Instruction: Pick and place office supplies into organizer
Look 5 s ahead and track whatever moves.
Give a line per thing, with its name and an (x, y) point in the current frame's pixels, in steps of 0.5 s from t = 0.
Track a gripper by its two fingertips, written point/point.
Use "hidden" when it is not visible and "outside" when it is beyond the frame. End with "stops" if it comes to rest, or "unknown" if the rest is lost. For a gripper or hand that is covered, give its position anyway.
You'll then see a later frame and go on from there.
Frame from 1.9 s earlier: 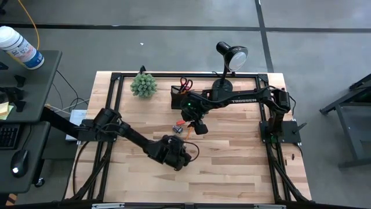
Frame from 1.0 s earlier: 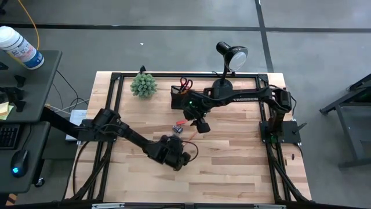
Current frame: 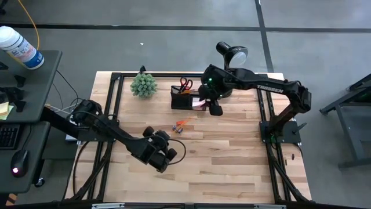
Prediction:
orange pencil: (179, 128) (173, 115) (176, 97) (166, 84) (176, 89) (183, 93) stops
robot's left gripper: (169, 137)/(169, 137) (159, 125)/(159, 125) (159, 101)/(159, 101) (154, 82)/(154, 82) (164, 82)/(164, 82) (173, 87)/(173, 87) (173, 84)/(172, 85) (171, 78)/(167, 80) (158, 73)/(157, 77) (173, 109)/(173, 113) (169, 130)/(169, 133)
robot's right gripper: (200, 107)/(199, 102) (204, 105)/(203, 100) (206, 107)/(205, 102) (208, 106)/(207, 101) (207, 106)/(207, 100) (207, 106)/(206, 100) (207, 106)/(206, 100) (207, 106)/(206, 100) (207, 106)/(206, 100) (208, 110)/(207, 105) (203, 122)/(202, 117)

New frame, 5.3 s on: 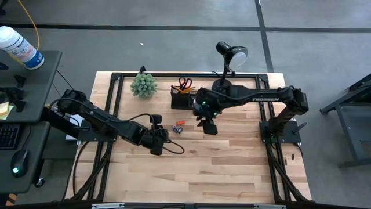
black binder clip: (176, 128) (176, 128) (176, 128) (176, 128) hidden hidden hidden hidden (160, 116) (156, 113) (155, 113)
robot's left gripper: (167, 131)/(167, 134) (164, 137)/(164, 140) (159, 141)/(159, 144) (158, 130)/(158, 133) (155, 134)/(155, 137) stops
robot's right gripper: (198, 126)/(198, 121) (191, 132)/(190, 127) (187, 137)/(185, 133) (183, 134)/(180, 130) (185, 135)/(182, 130) (184, 134)/(179, 128) (182, 135)/(178, 130) (181, 136)/(178, 132) (180, 134)/(179, 133) (177, 131)/(177, 131) (173, 126)/(173, 126)

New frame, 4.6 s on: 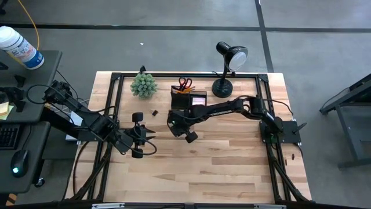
robot's left gripper: (155, 133)/(155, 136) (155, 132)/(155, 136) (153, 133)/(153, 136) (146, 121)/(146, 124) (146, 121)/(146, 124) (146, 121)/(146, 124) (146, 120)/(146, 123) (146, 120)/(146, 123) (145, 119)/(146, 122) stops
robot's right gripper: (178, 131)/(178, 131) (173, 124)/(173, 124) (178, 126)/(180, 123) (178, 128)/(180, 126) (177, 129)/(180, 127) (177, 130)/(180, 128) (180, 130)/(181, 130) (182, 131)/(182, 131) (178, 114)/(178, 114) (179, 102)/(179, 102) (180, 100)/(180, 100)

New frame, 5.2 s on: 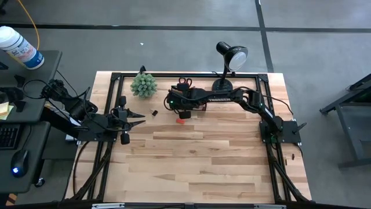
robot's left gripper: (145, 117)/(146, 120) (145, 117)/(145, 120) (141, 119)/(141, 122) (146, 128)/(145, 131) (154, 119)/(154, 122) (160, 114)/(159, 117) (157, 108)/(155, 110) (159, 105)/(158, 107) (155, 101)/(154, 103) (154, 101)/(154, 104) (156, 105)/(155, 107)
robot's right gripper: (180, 101)/(180, 100) (179, 110)/(179, 106) (186, 128)/(186, 125) (195, 136)/(195, 133) (204, 137)/(206, 134) (224, 132)/(226, 130) (222, 125)/(224, 122) (222, 118)/(224, 115) (224, 112)/(226, 110) (224, 106)/(226, 104) (224, 106)/(226, 104)

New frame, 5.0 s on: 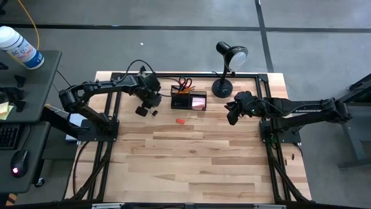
robot's left gripper: (156, 105)/(155, 107) (152, 104)/(152, 104) (156, 112)/(155, 112) (153, 112)/(151, 114) (152, 113)/(150, 115) (154, 111)/(152, 113) (150, 109)/(149, 111) (151, 110)/(150, 112) (151, 112)/(150, 113) (150, 113)/(150, 113) (156, 116)/(156, 116)

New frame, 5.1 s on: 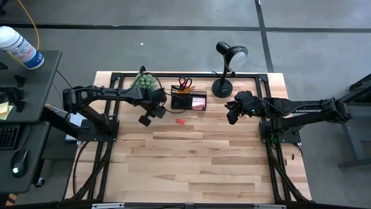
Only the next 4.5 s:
robot's left gripper: (158, 115)/(158, 115) (174, 105)/(174, 105) (178, 104)/(178, 104) (180, 102)/(179, 102) (182, 106)/(181, 109) (184, 113)/(182, 116) (182, 106)/(180, 110) (184, 94)/(182, 97) (192, 117)/(189, 120) (185, 119)/(182, 121)

